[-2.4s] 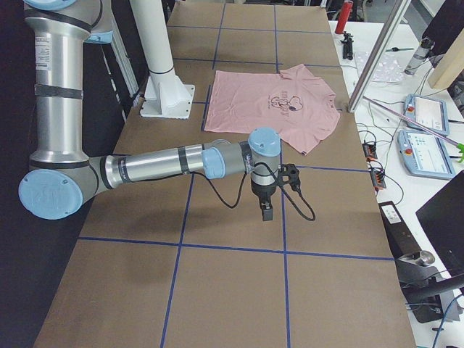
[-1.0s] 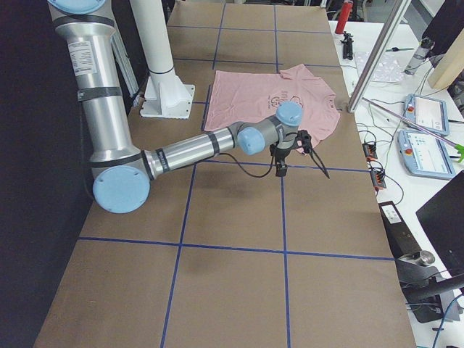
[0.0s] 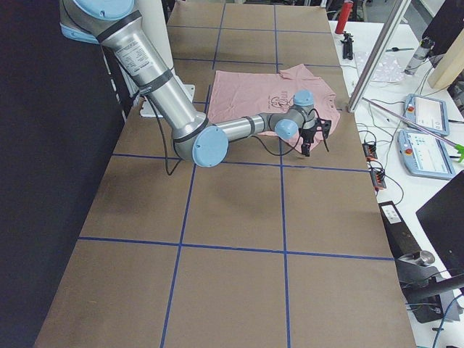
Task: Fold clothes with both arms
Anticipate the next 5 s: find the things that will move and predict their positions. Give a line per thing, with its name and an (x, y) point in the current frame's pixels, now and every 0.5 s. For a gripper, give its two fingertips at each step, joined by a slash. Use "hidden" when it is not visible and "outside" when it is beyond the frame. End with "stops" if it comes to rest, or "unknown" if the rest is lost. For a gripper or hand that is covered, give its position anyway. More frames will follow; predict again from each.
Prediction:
robot's left gripper: outside/(262, 2) outside/(262, 2) outside/(262, 2) outside/(262, 2) outside/(263, 1) outside/(263, 1) outside (269, 3)/(266, 8) (277, 30)/(276, 35) (290, 50)/(292, 57) (298, 56)/(299, 62)
robot's right gripper: (311, 143)/(307, 155) (311, 148)/(307, 159) (308, 150)/(305, 157) (306, 151)/(306, 151) (304, 132)/(304, 132) (307, 121)/(306, 121) (311, 118)/(311, 119) (310, 108)/(308, 115) (295, 101)/(291, 116) (282, 101)/(279, 117) (280, 103)/(276, 118)

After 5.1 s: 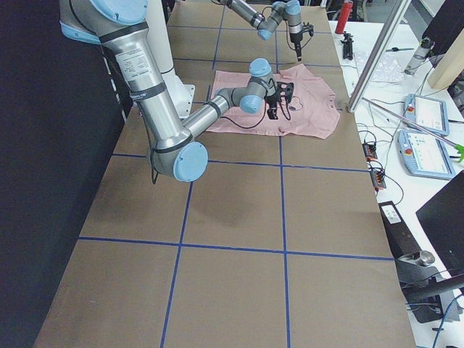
robot's left gripper: (298, 57)/(299, 63) (301, 61)/(302, 66) (302, 63)/(302, 67) (301, 66)/(301, 67) (303, 66)/(303, 66) (301, 76)/(301, 77) (301, 82)/(301, 83) (305, 85)/(305, 85) (305, 84)/(306, 85) (292, 79)/(295, 81) (278, 75)/(280, 77)
robot's right gripper: (280, 103)/(276, 119) (280, 104)/(276, 119) (280, 104)/(276, 120) (280, 104)/(276, 120) (280, 105)/(276, 120) (280, 106)/(276, 122) (279, 107)/(276, 123) (279, 107)/(275, 123) (279, 108)/(275, 123) (275, 104)/(270, 120) (242, 95)/(235, 108)

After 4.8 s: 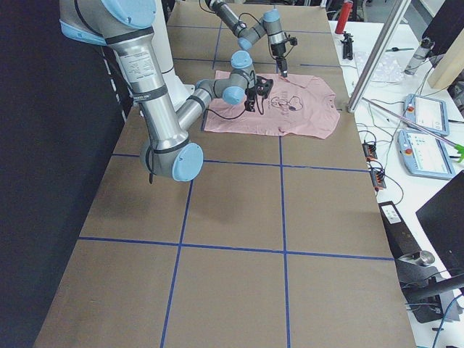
robot's left gripper: (283, 77)/(285, 79) (273, 73)/(275, 75) (272, 71)/(274, 73) (271, 71)/(274, 72) (271, 70)/(274, 71) (267, 70)/(270, 72) (240, 69)/(243, 72) (225, 66)/(228, 70) (220, 68)/(223, 73) stops
robot's right gripper: (260, 97)/(254, 111) (225, 106)/(217, 118) (215, 121)/(205, 131) (213, 124)/(204, 133) (210, 128)/(207, 131) (210, 125)/(210, 125) (211, 122)/(211, 122) stops

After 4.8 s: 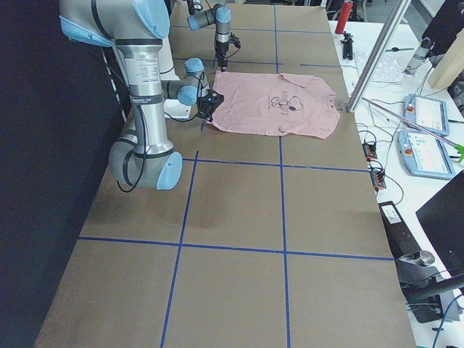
pink t-shirt: (273, 104) (273, 104) (273, 104) (272, 104) (270, 104) (266, 104) (263, 105) (272, 106) (282, 108) (287, 108) (289, 108)
robot's left gripper: (219, 68)/(222, 73) (217, 69)/(220, 74) (216, 70)/(218, 75) (216, 72)/(217, 75) (216, 73)/(216, 73) (213, 67)/(214, 67) (213, 64)/(213, 64) (239, 64)/(239, 64) (273, 62)/(273, 63) (289, 64)/(289, 64) (299, 72)/(299, 72)
robot's right gripper: (211, 121)/(211, 122) (211, 121)/(211, 122) (211, 121)/(211, 122) (211, 121)/(211, 122) (211, 121)/(211, 121) (204, 120)/(204, 120) (200, 116)/(199, 116) (241, 115)/(240, 115) (281, 118)/(281, 118) (303, 118)/(303, 118) (310, 127)/(310, 128)

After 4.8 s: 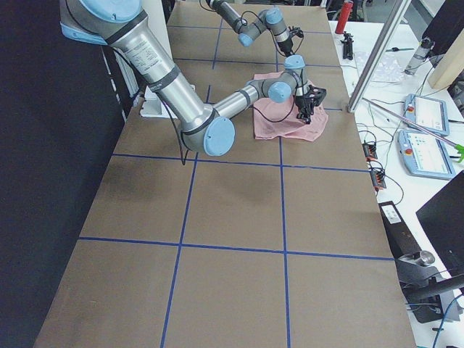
robot's left gripper: (294, 68)/(294, 68) (301, 75)/(301, 75) (301, 75)/(301, 75) (300, 74)/(301, 74) (294, 71)/(296, 72) stops
robot's right gripper: (308, 123)/(308, 123) (311, 131)/(311, 131) (313, 130)/(313, 130) (313, 131)/(313, 132) (318, 124)/(314, 130) (290, 120)/(286, 128) (267, 123)/(262, 131) (263, 130)/(257, 137) (263, 133)/(257, 140) (262, 136)/(258, 139) (260, 135)/(260, 135)

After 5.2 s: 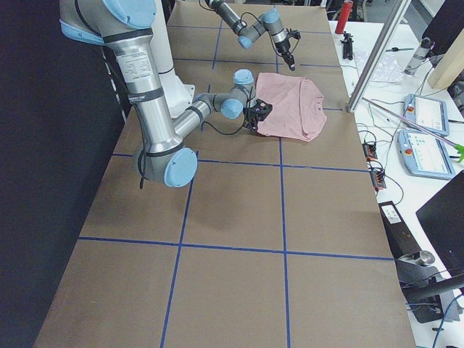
pink t-shirt: (289, 107) (260, 114) (244, 117) (240, 117) (240, 117) (240, 117) (240, 117) (240, 117) (242, 116) (244, 114) (247, 112)
robot's left gripper: (291, 71)/(293, 72) (290, 70)/(292, 71) (275, 73)/(277, 74) (251, 74)/(254, 76) (244, 77)/(246, 79) (242, 79)/(244, 82) (243, 79)/(246, 82) (244, 79)/(247, 82) (242, 81)/(244, 83) (245, 81)/(245, 81) (259, 75)/(259, 75)
robot's right gripper: (255, 129)/(255, 130) (214, 113)/(214, 113) (195, 108)/(193, 109) (206, 103)/(196, 113) (225, 101)/(212, 114) (234, 104)/(222, 117) stops

